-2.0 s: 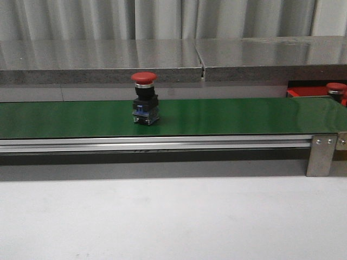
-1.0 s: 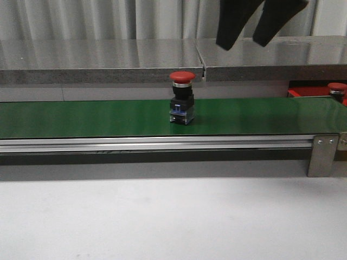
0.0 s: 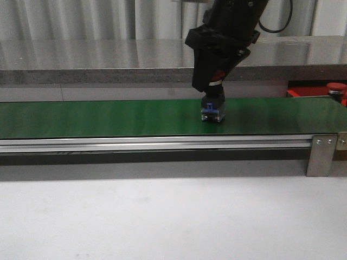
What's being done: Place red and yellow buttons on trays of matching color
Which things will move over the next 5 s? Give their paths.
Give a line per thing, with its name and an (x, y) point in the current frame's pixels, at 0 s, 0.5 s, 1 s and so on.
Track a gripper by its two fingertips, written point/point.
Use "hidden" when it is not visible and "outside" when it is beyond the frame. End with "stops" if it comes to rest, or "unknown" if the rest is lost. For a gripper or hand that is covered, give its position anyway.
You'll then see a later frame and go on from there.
robot's right gripper: (201, 84)/(215, 81) (244, 36)/(258, 35) outside outside outside outside outside outside outside outside outside

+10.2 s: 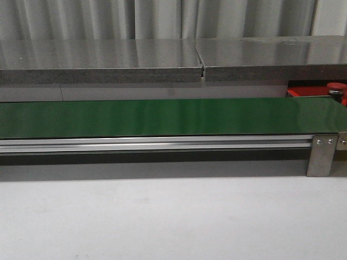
yellow push button: hidden hidden hidden (6, 101) (17, 100) (33, 99) (50, 99) (67, 99) (85, 99) (102, 98) (119, 98)

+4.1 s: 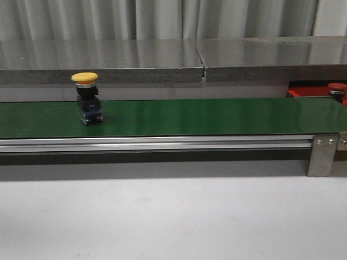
yellow push button: (88, 99) (106, 98) (123, 98) (140, 97) (157, 97) (168, 96) (222, 68) (269, 43) hidden hidden hidden
red push button with yellow tab: hidden hidden hidden (8, 100) (22, 99) (39, 99) (57, 99) (74, 99) (92, 99) (110, 98) (128, 98)
robot's right gripper: outside outside outside (224, 18)/(257, 15) (167, 60)/(197, 58) (164, 83)/(180, 81) (183, 63)/(200, 63) (315, 15)/(336, 17) outside outside outside

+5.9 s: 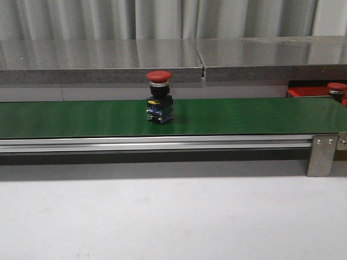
red push button with yellow tab: (160, 97) (177, 97) (197, 96) (215, 96) (224, 83) (326, 47) hidden hidden hidden hidden hidden
robot's right gripper: outside outside (230, 30)/(260, 32) (214, 76)/(239, 73) (219, 64)/(235, 62) (320, 27)/(339, 28) outside outside outside outside outside

